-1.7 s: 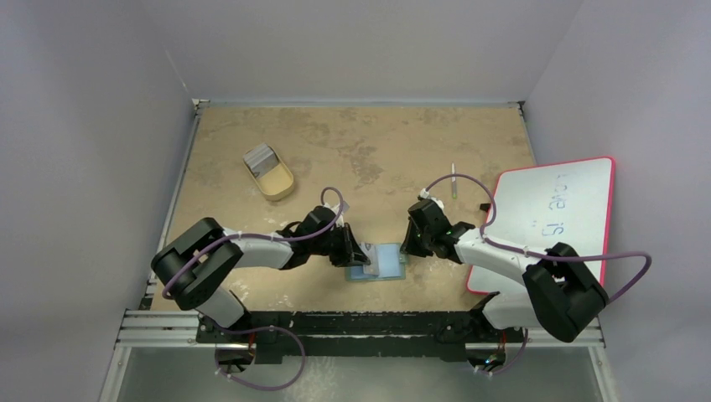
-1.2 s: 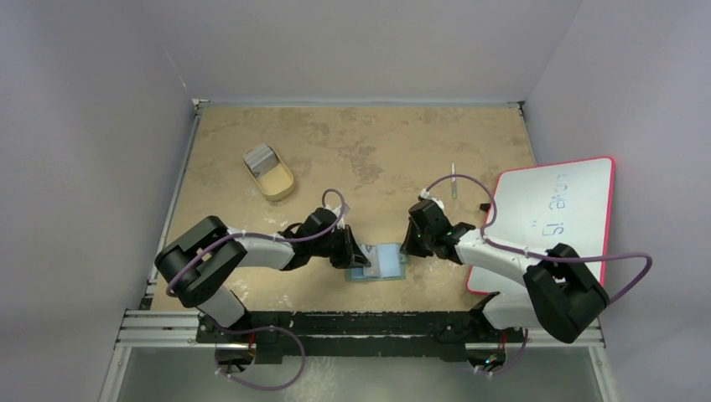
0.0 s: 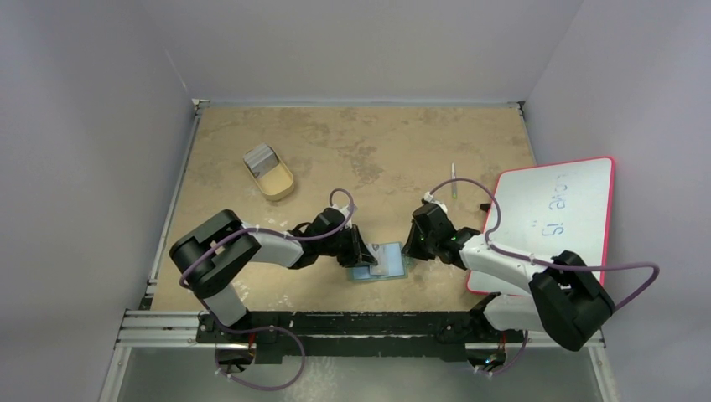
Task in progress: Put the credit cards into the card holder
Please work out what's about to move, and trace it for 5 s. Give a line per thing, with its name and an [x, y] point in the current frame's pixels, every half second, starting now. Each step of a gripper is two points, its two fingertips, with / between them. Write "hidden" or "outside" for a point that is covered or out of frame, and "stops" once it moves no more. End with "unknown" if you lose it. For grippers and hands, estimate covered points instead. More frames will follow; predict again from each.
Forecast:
green card holder with blue sleeves: [378, 262] [372, 261] [368, 260] [364, 259] stops
robot's left gripper: [375, 263]/[376, 262] [366, 260]/[372, 259] [361, 256]/[368, 254] [362, 256]/[370, 255] [369, 251]/[376, 251] [369, 247]/[377, 247] [366, 239]/[377, 238] [323, 186]/[339, 191] [270, 161]/[284, 170] [250, 162]/[268, 175] [252, 159]/[267, 173]
robot's right gripper: [403, 251]/[405, 252] [404, 253]/[406, 254] [399, 260]/[403, 261] [389, 260]/[394, 262] [388, 244]/[392, 246] [392, 234]/[399, 236] [393, 233]/[402, 235] [396, 228]/[405, 229] [402, 223]/[411, 224] stops

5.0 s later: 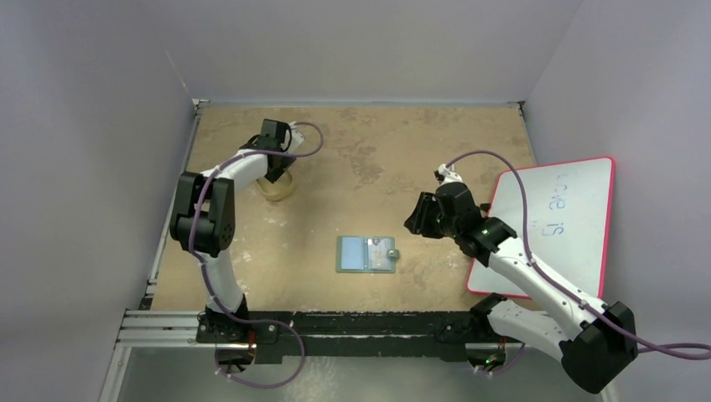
silver credit card: hidden hidden hidden hidden hidden [314, 168] [337, 183] [360, 199] [363, 203] [369, 216] [378, 236]
robot's left gripper: [252, 160]/[267, 174] [253, 159]/[261, 166] [255, 159]/[258, 161] [262, 165]/[262, 165] [268, 160]/[269, 160] [309, 172]/[310, 172] [349, 193]/[349, 193] [354, 208]/[354, 207] [354, 209]/[354, 209] [337, 223]/[345, 220] [327, 250]/[334, 247]
robot's right gripper: [406, 223]/[416, 224] [407, 220]/[416, 221] [406, 219]/[416, 221] [404, 218]/[413, 219] [402, 205]/[411, 207] [392, 194]/[399, 195] [370, 196]/[375, 197] [371, 193]/[376, 194] [366, 197]/[366, 197] [377, 212]/[377, 212] [383, 228]/[383, 228]

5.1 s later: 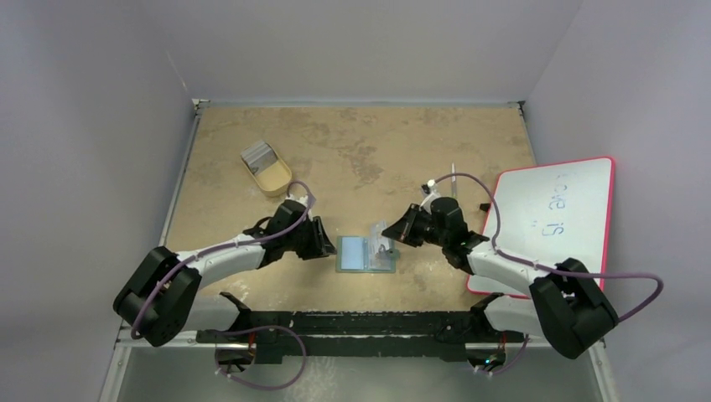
silver credit card: [381, 241] [377, 247] [374, 251] stops
robot's left gripper: [329, 253]/[336, 251] [334, 257]/[337, 257] [338, 259]/[340, 258] [341, 260]/[343, 260] [342, 261]/[344, 260] [344, 261]/[346, 260] [344, 261]/[346, 261] [343, 261]/[345, 261] [344, 260]/[346, 260] [346, 260]/[347, 259] [349, 256]/[349, 256]
robot's right gripper: [383, 232]/[383, 232] [380, 240]/[380, 240] [376, 246]/[376, 246] [374, 248]/[374, 248] [372, 247]/[372, 247] [371, 244]/[371, 244] [371, 247]/[374, 249] [379, 244]/[388, 246] [376, 245]/[382, 246] [374, 246]/[381, 248] [371, 249]/[381, 249]

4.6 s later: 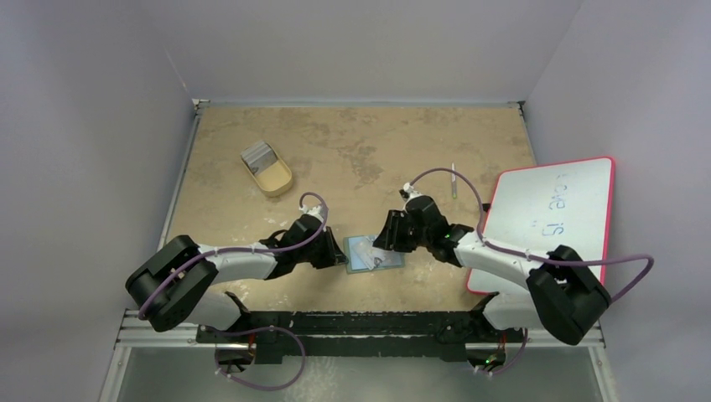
robot's left gripper: [346, 260]/[348, 259] [352, 252]/[353, 251] [359, 238]/[361, 238] [362, 242]/[363, 242] [364, 244]/[365, 244] [363, 245]/[364, 244] [363, 245]/[363, 244] [350, 245]/[352, 244] [350, 250]/[351, 250] [352, 252]/[353, 252] [357, 255]/[357, 255]
robot's right gripper: [374, 244]/[383, 245] [372, 247]/[382, 247] [376, 246]/[385, 247] [377, 245]/[385, 246] [376, 240]/[385, 241] [374, 239]/[383, 240] [378, 243]/[380, 243] [379, 241]/[379, 241] [381, 240]/[381, 240] [385, 241]/[385, 241] [389, 241]/[389, 241]

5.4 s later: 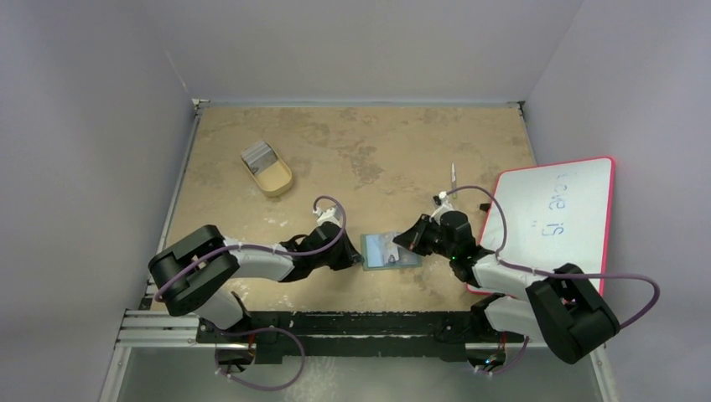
robot's left gripper: [362, 259]/[363, 259] [364, 260]/[365, 260] [367, 258]/[367, 258] [357, 251]/[359, 251] [368, 246]/[376, 244] [368, 246]/[376, 245] [377, 242]/[384, 241] [387, 237]/[389, 237] [393, 238]/[393, 237] [390, 242]/[392, 242] [387, 246]/[389, 246]
robot's right gripper: [394, 238]/[394, 238] [394, 240]/[394, 240] [389, 244]/[390, 244] [385, 242]/[391, 243] [395, 241]/[406, 243] [398, 238]/[411, 241] [396, 237]/[409, 240] [396, 237]/[409, 241] [396, 238]/[408, 242] [399, 239]/[412, 243] [399, 229]/[411, 233]

